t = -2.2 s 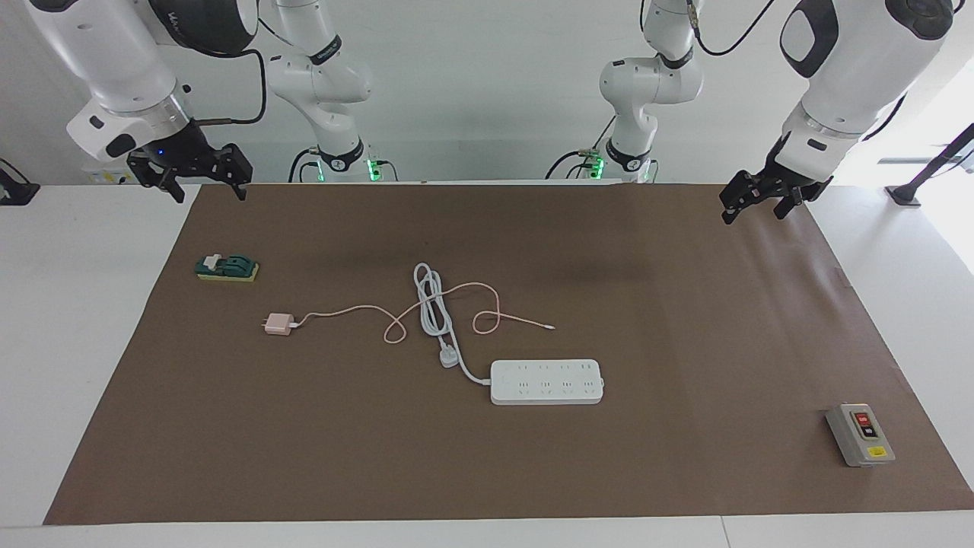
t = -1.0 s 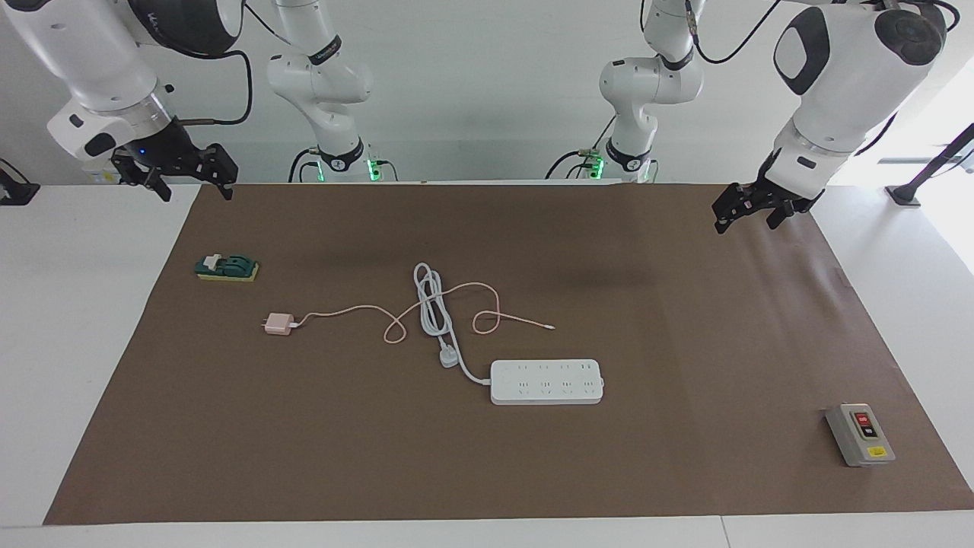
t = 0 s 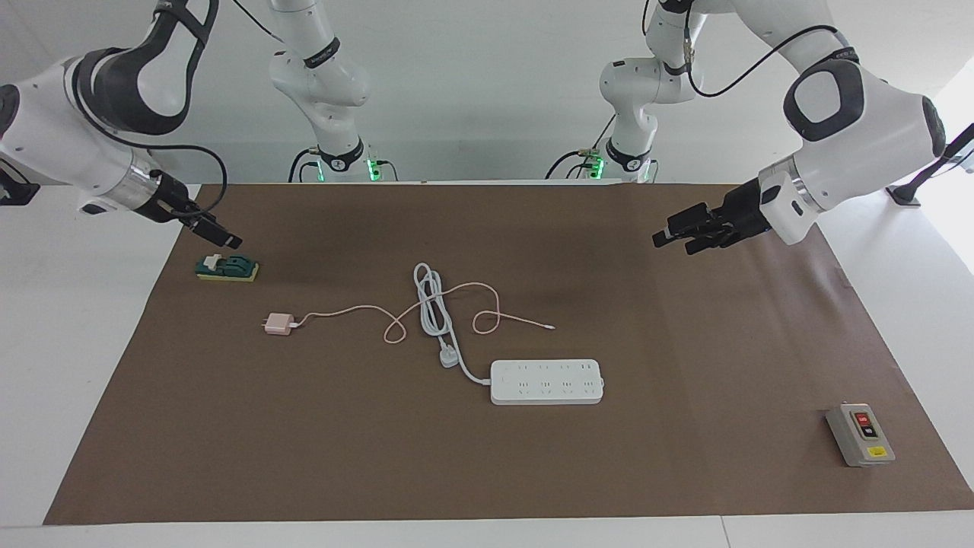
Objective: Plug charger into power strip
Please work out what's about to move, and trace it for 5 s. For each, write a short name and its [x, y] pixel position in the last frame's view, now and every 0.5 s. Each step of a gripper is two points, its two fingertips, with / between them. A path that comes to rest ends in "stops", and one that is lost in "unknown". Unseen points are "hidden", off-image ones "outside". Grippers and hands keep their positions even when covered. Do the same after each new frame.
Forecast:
pink charger with cable: [278, 323] [278, 323] [278, 323] [278, 323] [278, 323] [278, 323] [280, 321] [289, 313] [327, 296] [421, 284] [488, 279]
robot's left gripper: [658, 241]/[688, 248] [650, 241]/[655, 254] [642, 251]/[638, 278] [635, 260]/[631, 287] [634, 270]/[623, 294] [638, 291]/[620, 312] [628, 309]/[613, 328] [602, 291]/[590, 311] [586, 276]/[578, 298] stops
robot's right gripper: [212, 222]/[238, 243] [259, 262]/[261, 294] [270, 283]/[264, 317] [275, 296]/[270, 331] [275, 306]/[268, 341] [278, 310]/[273, 340] [281, 316]/[278, 334] [287, 308]/[286, 325] [344, 284]/[347, 302] [417, 280]/[420, 300] [485, 272]/[488, 291]

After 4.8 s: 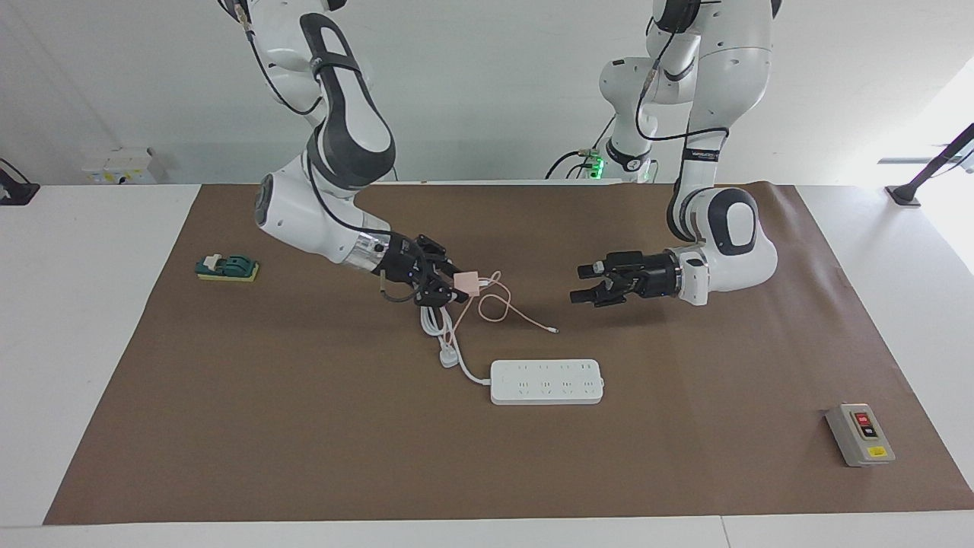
pink charger with cable: [466, 283] [514, 276] [548, 276] [564, 286] [569, 290] [570, 291] [571, 291] [573, 291] [616, 300] [687, 286] [727, 276]
robot's left gripper: [583, 274]/[575, 297] [584, 274]/[576, 297] [583, 272]/[575, 297] [581, 271]/[574, 298] [579, 275]/[573, 302] [577, 275]/[572, 301] [573, 286]/[571, 296] [578, 287]/[576, 298] [653, 289]/[655, 298] [696, 269]/[706, 273] [728, 269]/[743, 270]
robot's right gripper: [463, 277]/[466, 297] [513, 269]/[518, 287] [549, 273]/[555, 292] [560, 285]/[566, 304] [560, 286]/[566, 305] [560, 286]/[566, 305] [562, 285]/[567, 304] [554, 277]/[563, 313] [507, 280]/[511, 322] [453, 261]/[460, 302] [387, 245]/[402, 280]

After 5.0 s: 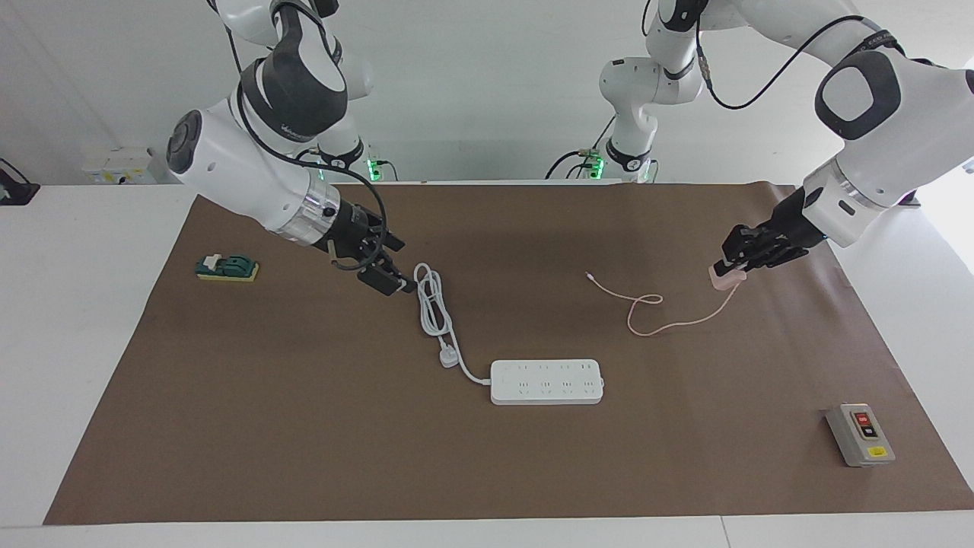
pink charger with cable: [727, 276] [732, 273] [708, 292] [654, 321] [611, 349] [593, 360] stops
robot's left gripper: [728, 269]/[743, 270] [722, 270]/[734, 265] [726, 294]/[731, 283] [652, 328]/[651, 313] [615, 358]/[613, 343] [596, 369]/[593, 354] [592, 367]/[590, 353] [591, 367]/[589, 353] [588, 369]/[586, 354] stops
robot's right gripper: [387, 245]/[402, 280] [311, 235]/[346, 250] [241, 216]/[294, 213] [218, 176]/[273, 173] [203, 185]/[258, 182] [205, 176]/[260, 173] [193, 179]/[250, 176] stops

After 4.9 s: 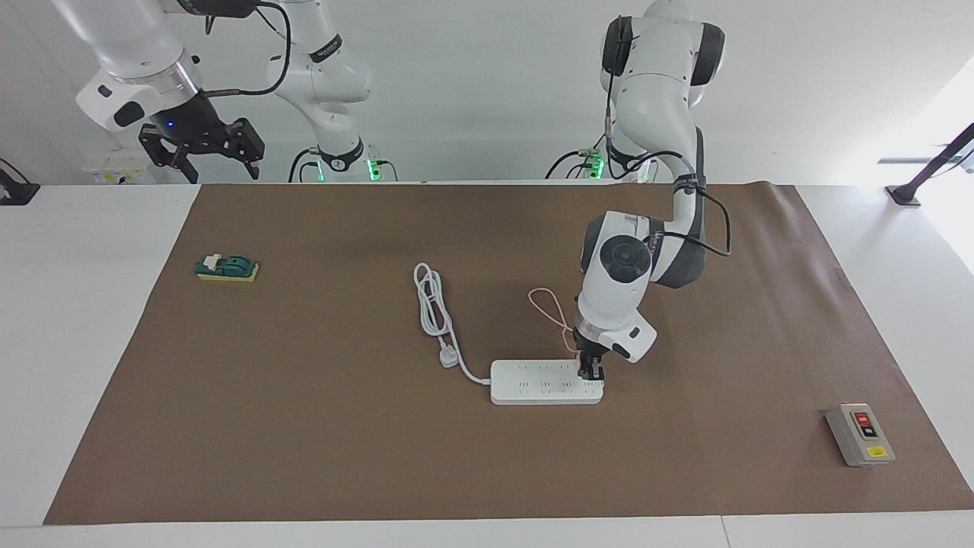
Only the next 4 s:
robot's left gripper: [585, 373]/[582, 359] [603, 383]/[596, 354] [607, 385]/[598, 347] [663, 369]/[657, 329] [757, 325]/[770, 292] [799, 256]/[830, 236] [783, 230]/[822, 214] [744, 213]/[787, 202] [740, 208]/[787, 202]

